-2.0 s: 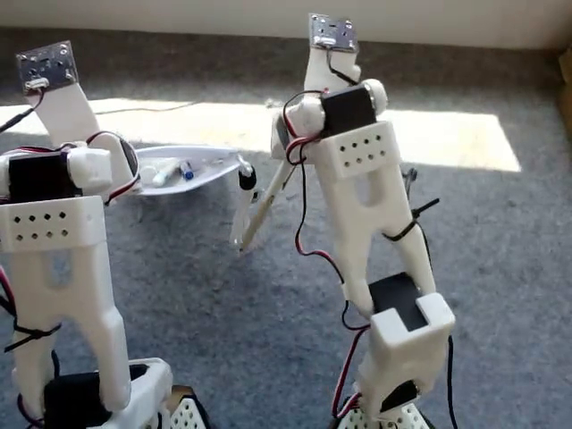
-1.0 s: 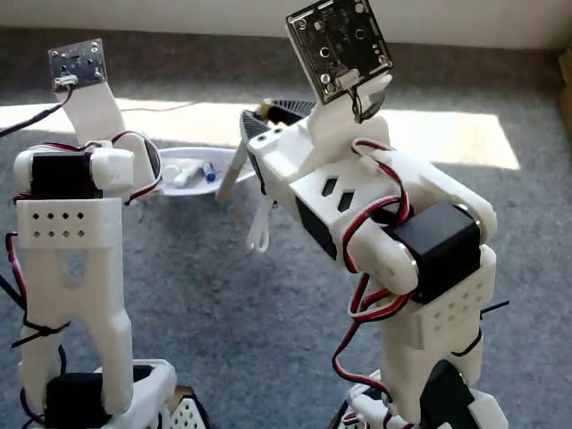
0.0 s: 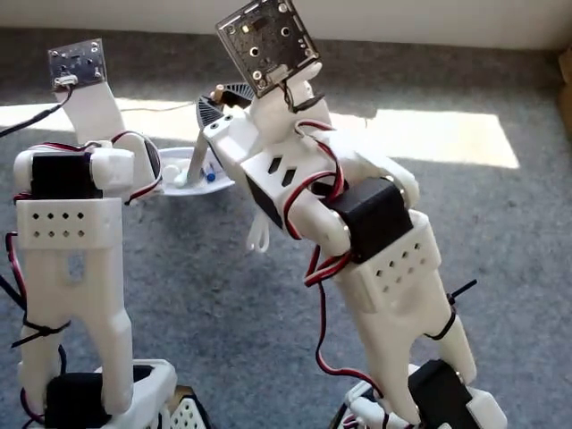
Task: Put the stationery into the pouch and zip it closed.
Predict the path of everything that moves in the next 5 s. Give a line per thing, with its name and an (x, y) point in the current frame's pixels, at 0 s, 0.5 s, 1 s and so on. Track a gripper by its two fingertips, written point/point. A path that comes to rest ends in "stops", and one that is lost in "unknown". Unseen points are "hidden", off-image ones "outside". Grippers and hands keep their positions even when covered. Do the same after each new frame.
beige pen: (204, 139) (197, 151) (195, 160) (205, 158) hidden (189, 175) stops
right gripper: (201, 97)/(221, 88) (189, 125)/(207, 120) (187, 142)/(205, 139) (197, 137)/(219, 131) (182, 167)/(216, 147) (216, 158)/(252, 139) (256, 164)/(291, 145) (259, 185)/(295, 166) (253, 198)/(289, 178) (251, 191)/(283, 174) (249, 186)/(280, 170)

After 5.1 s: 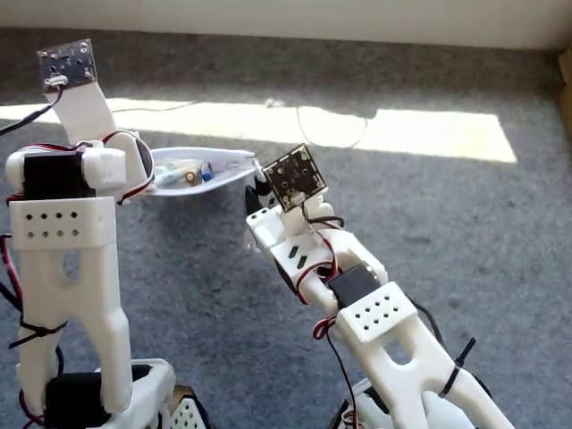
right gripper: (248, 185)/(280, 170) (252, 183)/(282, 169) (250, 184)/(279, 169) (248, 183)/(271, 172) (246, 183)/(262, 175) (246, 184)/(263, 174) (248, 188)/(269, 172) (248, 195)/(267, 178) (245, 188)/(256, 178) (243, 185)/(254, 178) (246, 186)/(259, 179)

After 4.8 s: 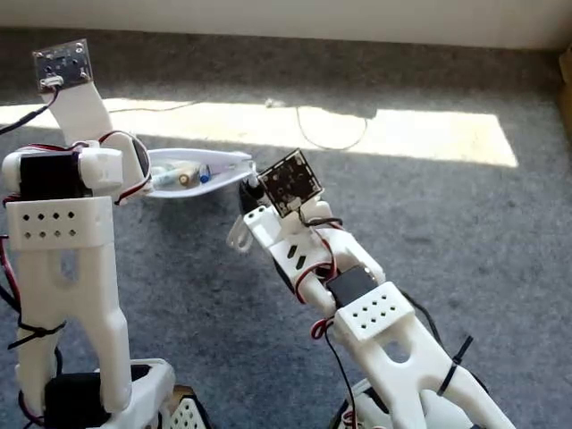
beige pen: (186, 176) (189, 168) (251, 186) hidden hidden hidden (328, 174) (330, 174) (332, 174) (333, 174) (338, 162)
translucent zipper pouch: (184, 173) (186, 164) (238, 172) (279, 172) (293, 176) (306, 181) (317, 185) (318, 183) (319, 181) (320, 181) (326, 175)
left gripper: (125, 167)/(134, 173) (128, 156)/(137, 161) (196, 143)/(203, 149) (260, 145)/(267, 152) (254, 143)/(278, 152) (248, 141)/(289, 153) (243, 144)/(296, 162) (240, 167)/(287, 209) (238, 190)/(278, 256) (256, 187)/(291, 238) (263, 185)/(299, 226)
right gripper: (241, 183)/(253, 178) (252, 190)/(267, 181) (262, 241)/(273, 234) (272, 251)/(283, 245) (275, 249)/(286, 243) (277, 247)/(290, 242) (281, 244)/(294, 239) (288, 236)/(302, 231) (295, 228)/(309, 223) (296, 228)/(310, 223) (307, 223)/(323, 219)

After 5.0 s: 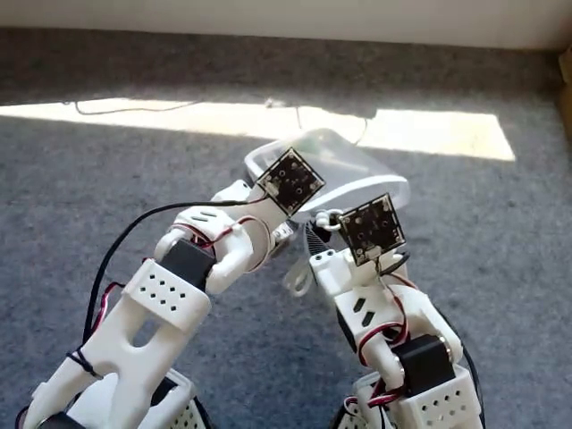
beige pen: (338, 162) (338, 158) (338, 155) (338, 154) (338, 152) (339, 153) (341, 156) (337, 158) (341, 160) (349, 161) (353, 162)
translucent zipper pouch: (326, 175) (327, 173) (328, 171) (330, 169) (331, 168) (332, 167) (334, 168) (329, 168) (334, 167) (353, 172) (361, 178)
left gripper: (263, 185)/(299, 226) (272, 184)/(306, 222) (281, 185)/(310, 216) (290, 189)/(310, 209) (299, 192)/(309, 201) (303, 194)/(309, 199) (303, 195)/(308, 199) (294, 193)/(300, 198) (278, 190)/(285, 195) (251, 185)/(263, 201) (268, 195)/(294, 224)
right gripper: (307, 223)/(323, 219) (310, 221)/(325, 218) (313, 220)/(329, 216) (319, 218)/(336, 214) (326, 215)/(342, 213) (340, 203)/(358, 200) (360, 185)/(381, 180) (375, 174)/(398, 169) (397, 169)/(418, 165) (420, 167)/(441, 164) (404, 171)/(425, 167)

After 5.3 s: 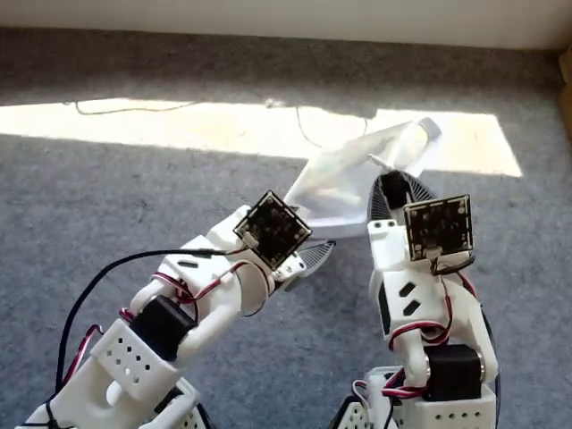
beige pen: (354, 164) (352, 178) (351, 183) (349, 183) (344, 182) (340, 182) (335, 184) (329, 182) stops
translucent zipper pouch: (357, 181) (355, 193) (354, 199) (352, 196) (347, 191) (343, 189) (338, 190) (330, 188) (324, 186) stops
left gripper: (298, 207)/(335, 242) (321, 210)/(353, 250) (332, 209)/(358, 243) (326, 212)/(341, 228) (315, 211)/(323, 218) (310, 211)/(317, 217) (305, 209)/(324, 227) (299, 204)/(319, 222) (295, 202)/(308, 212) stops
right gripper: (380, 176)/(399, 171) (369, 195)/(387, 188) (366, 202)/(385, 194) (371, 198)/(390, 191) (388, 183)/(407, 175) (396, 174)/(416, 167) (380, 186)/(400, 178) (361, 202)/(380, 194) (346, 212)/(369, 205) (330, 214)/(362, 204) (331, 206)/(359, 192)

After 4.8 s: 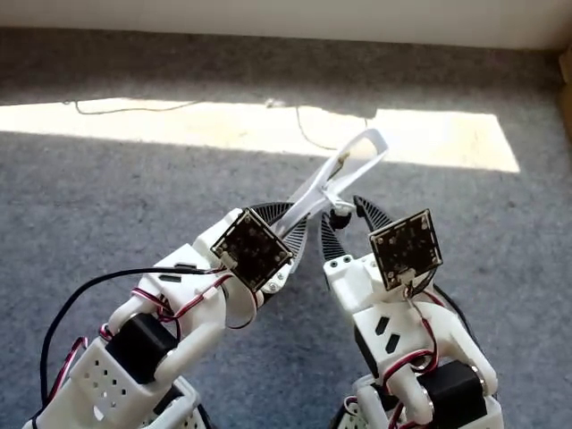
beige pen: (325, 180) (326, 181) (326, 182) (322, 188) hidden hidden hidden hidden hidden hidden (213, 189)
translucent zipper pouch: (324, 187) (324, 188) (324, 189) (316, 197) (305, 209) (291, 217) (255, 204) (171, 154) (175, 158) (194, 171) (211, 202)
left gripper: (295, 204)/(307, 214) (296, 205)/(309, 216) (297, 206)/(310, 217) (294, 209)/(308, 220) (280, 223)/(294, 234) (263, 234)/(278, 245) (220, 210)/(236, 218) (155, 173)/(170, 180) (159, 172)/(174, 180) (186, 180)/(199, 190) (223, 203)/(249, 222)
right gripper: (324, 213)/(355, 197) (342, 195)/(365, 184) (360, 178)/(374, 172) (366, 162)/(379, 156) (379, 153)/(392, 148) (384, 147)/(399, 143) (371, 179)/(412, 168) (352, 222)/(406, 208) (352, 230)/(405, 217) (354, 236)/(405, 223) (370, 240)/(415, 227)

